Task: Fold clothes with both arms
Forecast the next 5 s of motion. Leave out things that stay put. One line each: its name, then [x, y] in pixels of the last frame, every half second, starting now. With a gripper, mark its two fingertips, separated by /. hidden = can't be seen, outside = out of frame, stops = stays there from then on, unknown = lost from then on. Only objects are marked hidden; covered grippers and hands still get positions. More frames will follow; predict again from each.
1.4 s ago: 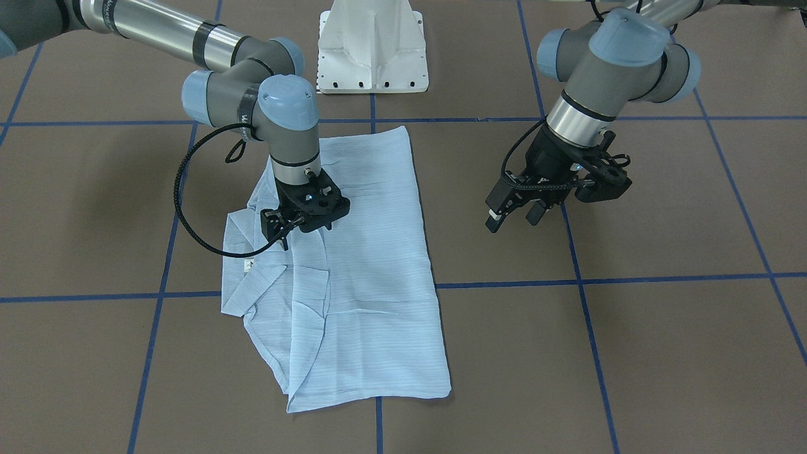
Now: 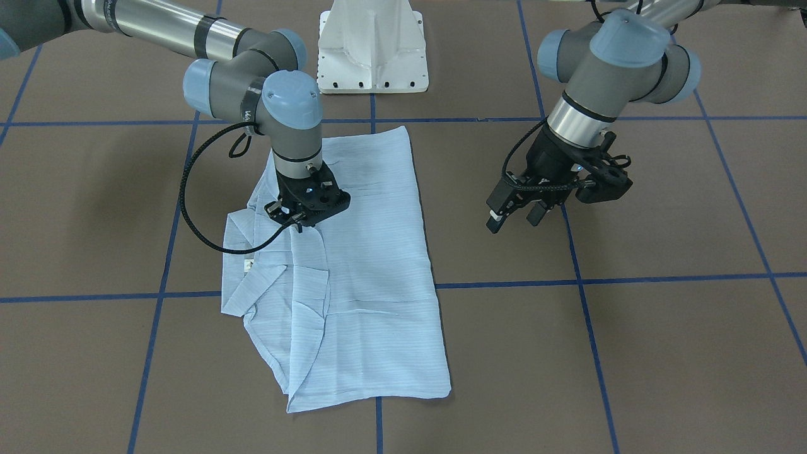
robot's left gripper: [529, 224]/[492, 230] [529, 225]/[492, 231] [529, 224]/[492, 231] [528, 224]/[491, 231] [525, 224]/[488, 230] [525, 224]/[488, 230] [521, 223]/[483, 229] [480, 197]/[445, 204] [449, 170]/[416, 178] [432, 151]/[402, 163] [418, 135]/[388, 150]
robot's right gripper: [311, 225]/[299, 230] [313, 222]/[301, 227] [310, 222]/[304, 225] [302, 223]/[302, 223] [246, 226]/[246, 226] [236, 219]/[218, 225] [260, 208]/[213, 223] [267, 182]/[219, 197] [270, 168]/[221, 180] [270, 167]/[221, 178] [278, 161]/[230, 171]

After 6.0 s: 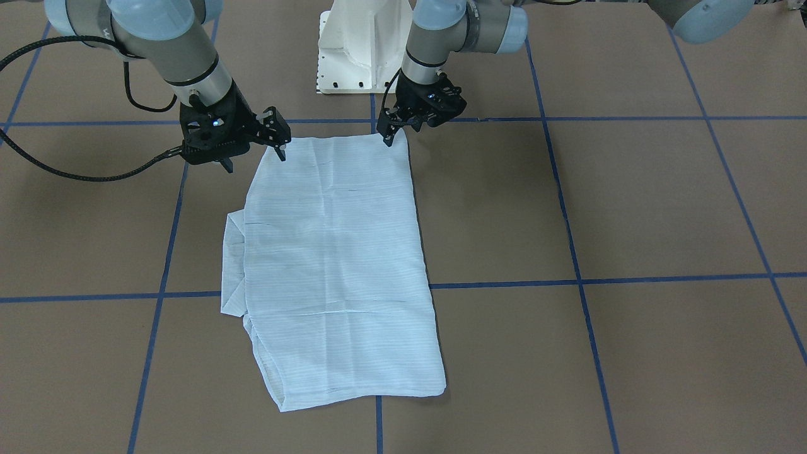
robot's left gripper: [414, 131]/[387, 144] [411, 133]/[389, 145] [408, 131]/[385, 142] [407, 133]/[388, 142] [405, 134]/[389, 142] [404, 135]/[390, 142] [393, 135]/[393, 135] [392, 131]/[391, 131] stops
robot's right gripper: [282, 159]/[234, 170] [282, 158]/[234, 169] [281, 159]/[233, 170] [280, 159]/[232, 170] [279, 159]/[231, 170] [277, 161]/[229, 171] [277, 159]/[229, 170] [292, 157]/[247, 158] [314, 152]/[275, 141] stops

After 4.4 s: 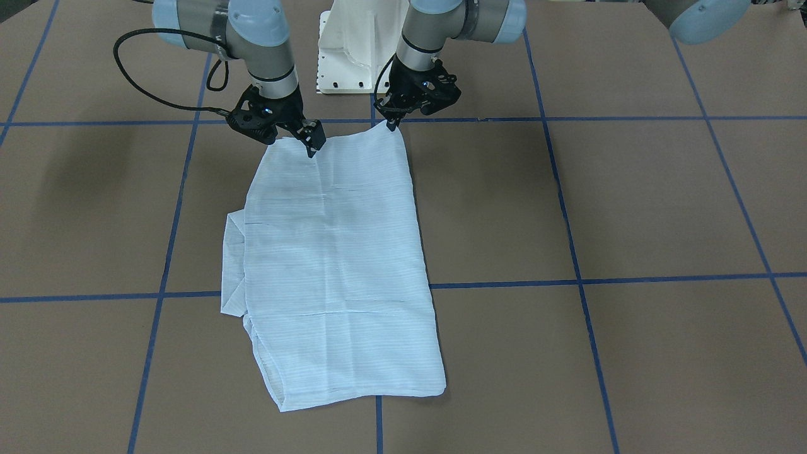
light blue shirt: [337, 271] [337, 271] [337, 271] [337, 271] [337, 271] [337, 271] [337, 271] [337, 271] [337, 259] [337, 237] [338, 216]
robot's left gripper: [391, 129]/[391, 129] [391, 128]/[391, 128] [390, 127]/[390, 128] [391, 127]/[391, 127] [392, 128]/[391, 128] [392, 128]/[392, 128] [392, 128]/[392, 128] [393, 129]/[393, 129] [392, 129]/[392, 129] [393, 121]/[393, 121] [400, 90]/[400, 90]
robot's right gripper: [311, 155]/[276, 139] [311, 153]/[277, 136] [309, 154]/[275, 137] [308, 153]/[274, 137] [306, 153]/[277, 139] [305, 152]/[279, 139] [302, 150]/[286, 142] [295, 146]/[293, 145] [295, 145]/[295, 145] [298, 134]/[297, 133] [298, 99]/[298, 99]

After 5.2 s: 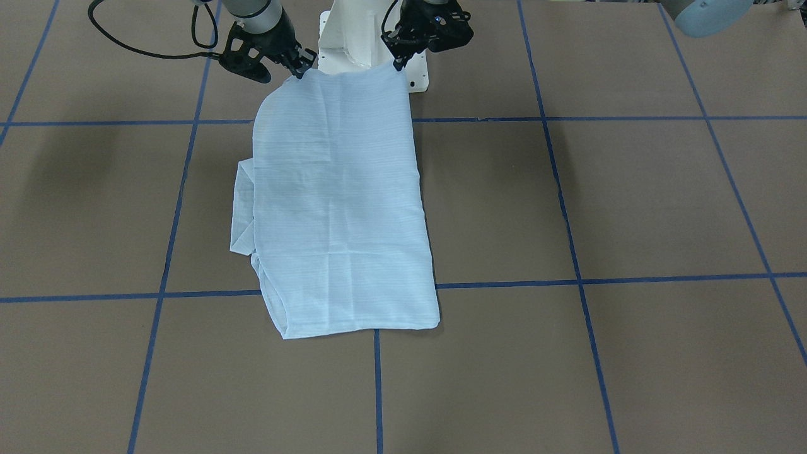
robot's left gripper: [397, 69]/[397, 69] [399, 25]/[399, 25] [413, 67]/[413, 67] [428, 164]/[428, 164] [433, 205]/[433, 205] [429, 239]/[429, 239] [433, 248]/[432, 249] [455, 244]/[423, 253] [472, 243]/[436, 253] [485, 243]/[450, 254] [486, 244]/[451, 254]
robot's right gripper: [301, 75]/[300, 74] [302, 56]/[301, 56] [291, 96]/[290, 96] [304, 155]/[303, 155] [304, 215]/[303, 215] [310, 244]/[309, 244] [312, 251]/[309, 250] [331, 258]/[298, 248] [349, 227]/[307, 219] [362, 202]/[320, 196] [363, 216]/[320, 213]

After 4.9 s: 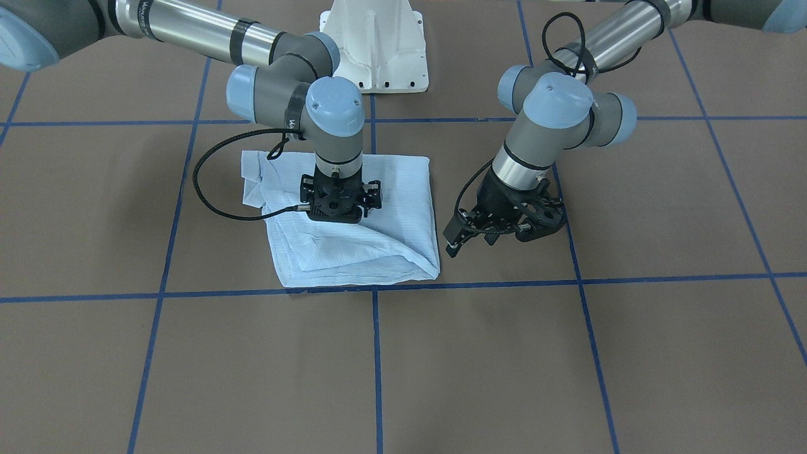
robot's left gripper: [486, 244]/[451, 254] [486, 243]/[451, 254] [485, 243]/[450, 254] [486, 240]/[450, 249] [565, 226]/[524, 228] [743, 217]/[690, 211] outside/[806, 181] outside outside outside outside
robot's right gripper: [364, 214]/[321, 211] [350, 237]/[306, 235] [339, 268]/[293, 267] [330, 287]/[281, 289] [236, 302]/[178, 310] [72, 295]/[4, 308] outside outside outside outside outside

